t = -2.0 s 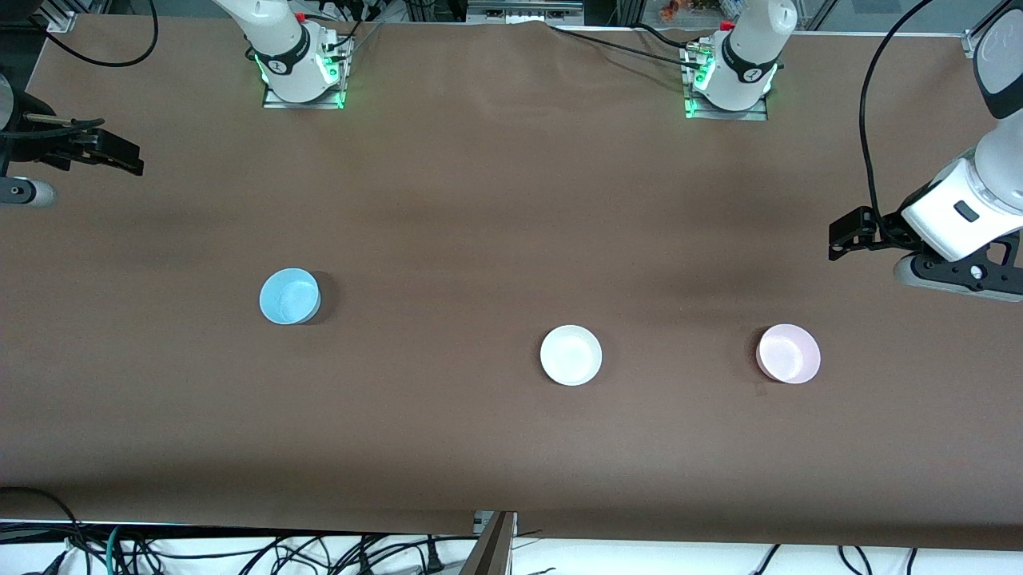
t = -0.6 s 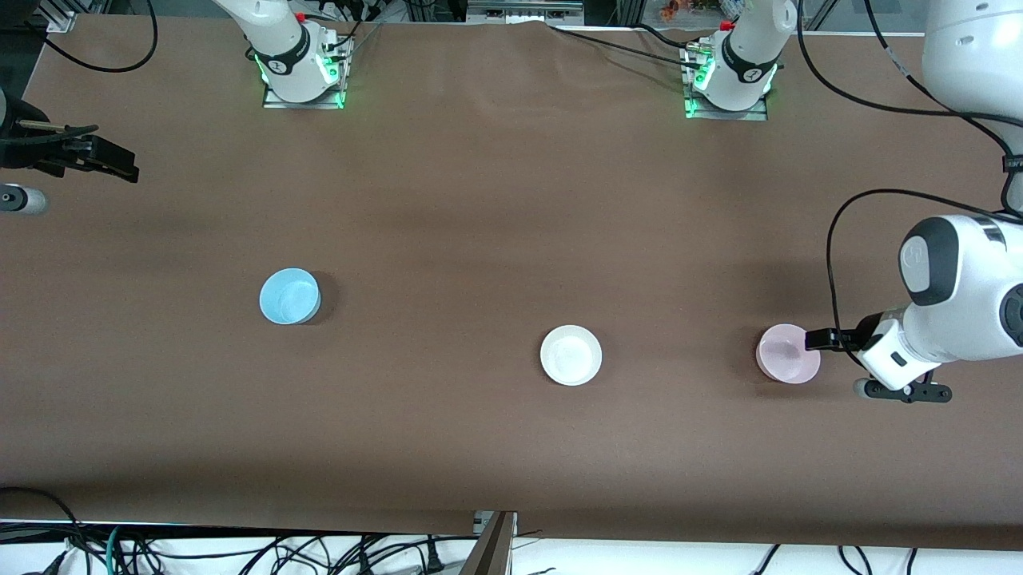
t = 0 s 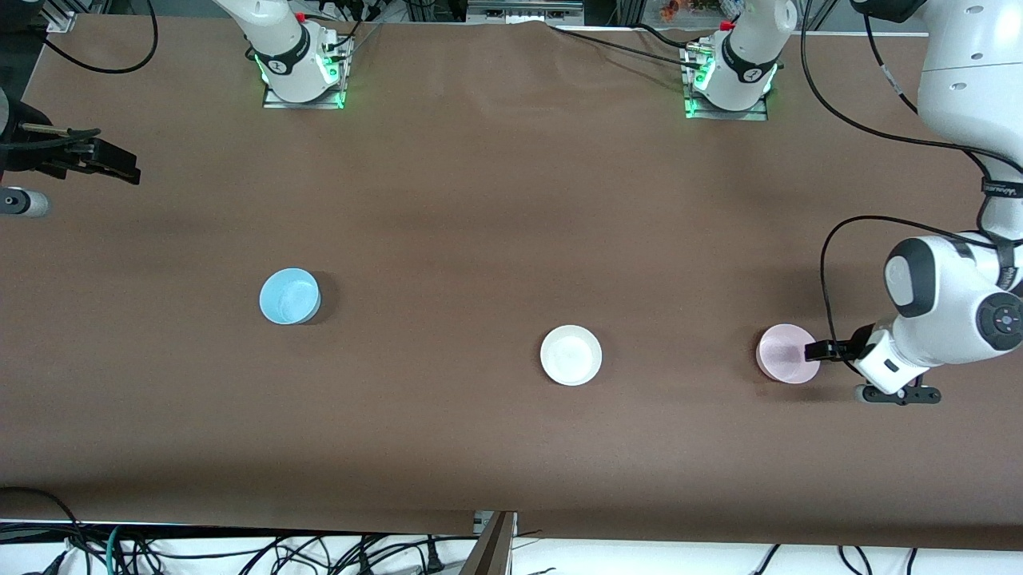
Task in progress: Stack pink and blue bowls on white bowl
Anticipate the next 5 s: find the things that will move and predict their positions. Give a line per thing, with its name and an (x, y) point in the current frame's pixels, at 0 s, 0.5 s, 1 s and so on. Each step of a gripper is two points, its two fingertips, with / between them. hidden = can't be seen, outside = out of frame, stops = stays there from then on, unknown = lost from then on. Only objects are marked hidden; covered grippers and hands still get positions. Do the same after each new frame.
pink bowl: (788, 353) (788, 353) (788, 353) (788, 353) (788, 356) (787, 365) (759, 365) (683, 355) (595, 344) (567, 348) (567, 351)
robot's left gripper: (807, 356)/(851, 357) (800, 347)/(835, 348) (808, 348)/(830, 349) (811, 351)/(823, 351) (815, 353)/(816, 353) (814, 364)/(815, 364) (809, 361)/(810, 361) (685, 335)/(686, 335) (620, 326)/(620, 325) (588, 330)/(588, 330) (590, 332)/(590, 332)
robot's right gripper: (67, 173)/(135, 179) (98, 213)/(160, 217) (145, 255)/(200, 258) (193, 283)/(238, 287) (224, 300)/(262, 303) (234, 305)/(269, 307) (238, 300)/(274, 299) (246, 299)/(273, 297) (259, 298)/(270, 297) (265, 298)/(268, 298) (268, 300)/(268, 300)

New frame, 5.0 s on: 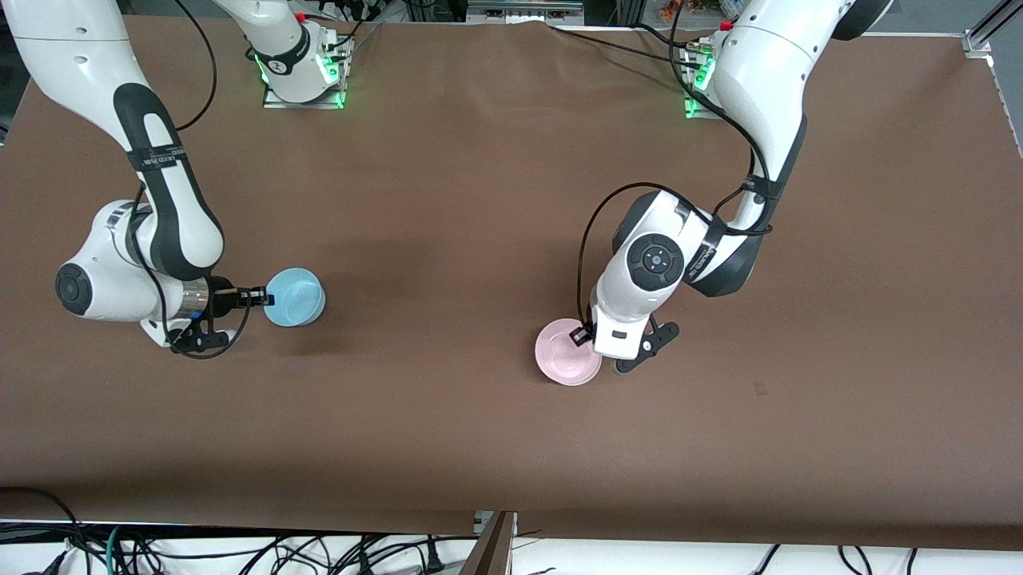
blue bowl: (294, 297) (358, 305) (423, 314) (480, 323) (517, 332) (551, 339) (561, 345) stops
robot's left gripper: (590, 333)/(590, 332) (587, 336)/(588, 335) (580, 342)/(596, 330) (606, 346)/(616, 338) (675, 321)/(675, 321) (716, 251)/(717, 251) (756, 245)/(757, 244) (760, 247)/(764, 245) (760, 247)/(764, 245) (758, 247)/(766, 245) (786, 245)/(817, 239)
robot's right gripper: (268, 300)/(269, 300) (308, 309)/(309, 309) (383, 304)/(384, 304) (455, 317)/(456, 318) (493, 321)/(494, 322) (531, 327)/(532, 328) (539, 334)/(540, 335) (542, 333)/(543, 334) (542, 333)/(543, 334) (539, 334)/(540, 334) (525, 330)/(539, 336)

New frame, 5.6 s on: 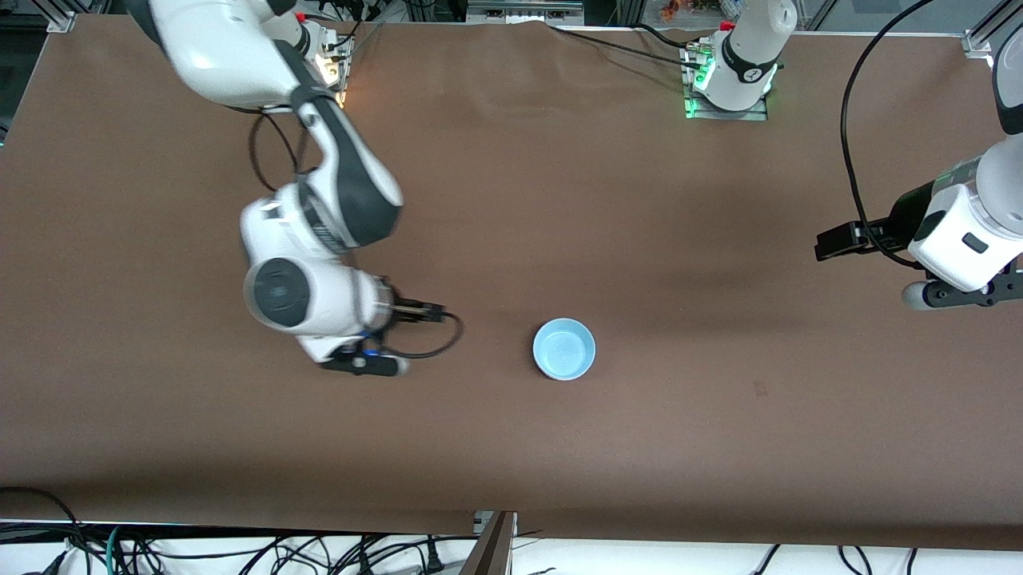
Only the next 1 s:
robot's left gripper: (819, 254)/(879, 247) (817, 254)/(877, 248) (827, 230)/(887, 228)
robot's right gripper: (375, 309)/(424, 313) (198, 278)/(257, 277) (70, 193)/(135, 198)

